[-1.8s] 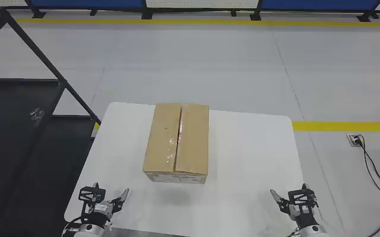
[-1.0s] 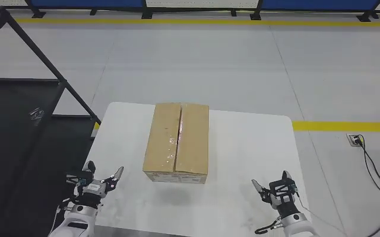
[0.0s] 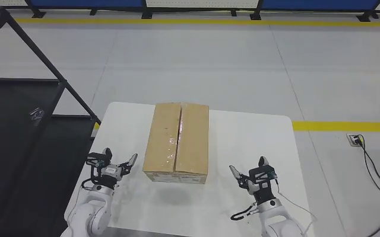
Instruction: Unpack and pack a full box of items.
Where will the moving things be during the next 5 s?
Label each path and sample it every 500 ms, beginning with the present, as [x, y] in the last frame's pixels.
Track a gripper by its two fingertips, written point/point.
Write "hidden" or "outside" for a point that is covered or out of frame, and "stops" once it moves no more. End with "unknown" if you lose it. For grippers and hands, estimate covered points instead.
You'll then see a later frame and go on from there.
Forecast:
brown cardboard box: [178, 143] [178, 143] [179, 143] [185, 143] [192, 143] [197, 143] [201, 142] [204, 141] [205, 141] [206, 139] [208, 137]
robot's left gripper: [104, 150]/[137, 155] [108, 149]/[140, 154] [117, 145]/[148, 151] [125, 141]/[156, 148] [138, 139]/[168, 150] [151, 141]/[179, 157] [163, 141]/[191, 160] [155, 141]/[184, 159] [124, 139]/[155, 149] stops
robot's right gripper: [227, 168]/[262, 158] [225, 167]/[260, 157] [219, 173]/[253, 157] [223, 174]/[255, 158] [220, 176]/[252, 159] [219, 177]/[251, 159] [220, 182]/[254, 164] [209, 193]/[241, 172] [198, 188]/[231, 171] [202, 180]/[237, 168] [216, 173]/[251, 166]

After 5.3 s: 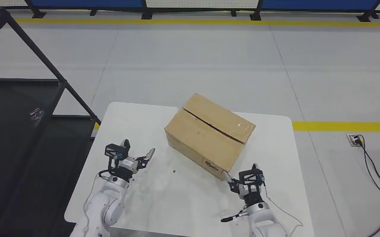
brown cardboard box: [209, 136] [209, 136] [209, 136] [209, 136] [209, 136] [209, 136] [209, 136] [208, 145] stops
robot's right gripper: [221, 172]/[255, 165] [227, 167]/[258, 162] [234, 142]/[251, 146] [236, 141]/[249, 146] [240, 140]/[243, 147] [240, 143]/[238, 149] [228, 146]/[229, 147] [225, 154]/[225, 154] [229, 164]/[232, 159] [238, 173]/[251, 163] [220, 201]/[243, 177]

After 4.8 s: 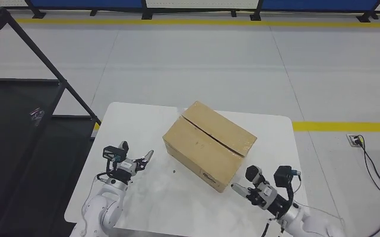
brown cardboard box: [208, 146] [208, 146] [208, 145] [211, 140] [211, 139] [212, 138] [214, 138] [217, 138] stops
robot's left gripper: [122, 142]/[153, 151] [120, 141]/[152, 149] [120, 141]/[152, 149] [120, 142]/[152, 150] [117, 140]/[149, 147] [128, 130]/[159, 141] [144, 124]/[173, 138] [152, 126]/[180, 142] [147, 129]/[176, 145] [130, 134]/[160, 146] [135, 130]/[164, 140]
robot's right gripper: [231, 187]/[249, 168] [213, 197]/[240, 177] [216, 183]/[246, 170] [226, 173]/[257, 166] [238, 164]/[267, 162] [241, 176]/[258, 163] [245, 180]/[259, 167] [242, 179]/[256, 165] [241, 178]/[254, 165] [240, 180]/[253, 166] [240, 182]/[252, 166]

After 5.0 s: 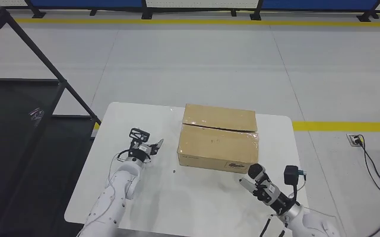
robot's left gripper: [135, 130]/[164, 140] [151, 123]/[178, 136] [155, 118]/[181, 130] [144, 115]/[173, 123] [133, 112]/[164, 116] [124, 114]/[156, 115] [120, 122]/[151, 124] [110, 125]/[142, 123] [104, 131]/[135, 127] [100, 135]/[131, 130] [92, 141]/[123, 132]
robot's right gripper: [240, 182]/[252, 166] [251, 190]/[262, 174] [253, 192]/[265, 175] [248, 189]/[260, 173] [247, 188]/[258, 172] [247, 189]/[259, 172] [245, 189]/[256, 172] [243, 188]/[255, 171] [242, 187]/[253, 170] [240, 186]/[252, 169] [237, 186]/[249, 168]

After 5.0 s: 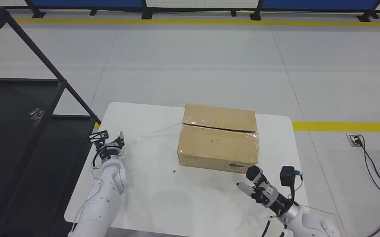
robot's left gripper: [92, 141]/[123, 132] [130, 130]/[157, 140] [133, 122]/[161, 132] [122, 118]/[153, 121] [110, 122]/[142, 120] [95, 132]/[126, 124] [89, 140]/[119, 129] [103, 129]/[134, 125] [111, 131]/[142, 134] [107, 130]/[136, 132] [96, 136]/[123, 135]
robot's right gripper: [237, 186]/[249, 168] [238, 187]/[250, 169] [242, 188]/[254, 171] [241, 187]/[253, 170] [240, 185]/[252, 169] [240, 186]/[252, 169] [239, 186]/[251, 168] [250, 181]/[255, 162] [269, 150]/[269, 143] [267, 124]/[268, 127] [251, 119]/[253, 124]

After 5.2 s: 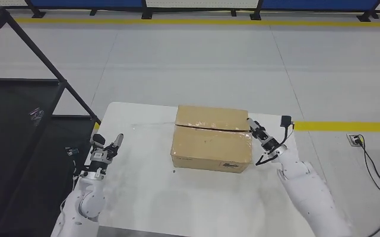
brown cardboard box: [211, 139] [208, 140] [204, 141] [200, 142] [197, 142] [195, 143] [196, 143] [197, 143] [199, 146] [198, 149] [198, 149]
robot's left gripper: [95, 136]/[122, 135] [97, 137]/[124, 136] [101, 135]/[128, 136] [103, 136]/[130, 136] [104, 134]/[131, 133] [107, 132]/[133, 132] [121, 135]/[148, 141] [131, 138]/[159, 147] [135, 138]/[162, 149] [130, 135]/[155, 146] [142, 152]/[161, 177]
robot's right gripper: [248, 119]/[250, 124] [245, 122]/[246, 126] [244, 131]/[243, 131] [242, 129]/[240, 129] [251, 137]/[242, 135] [251, 139]/[238, 140] [244, 144]/[234, 143] [249, 147]/[234, 145] [254, 162]/[233, 156] [238, 188]/[226, 175] [236, 182]/[225, 173]

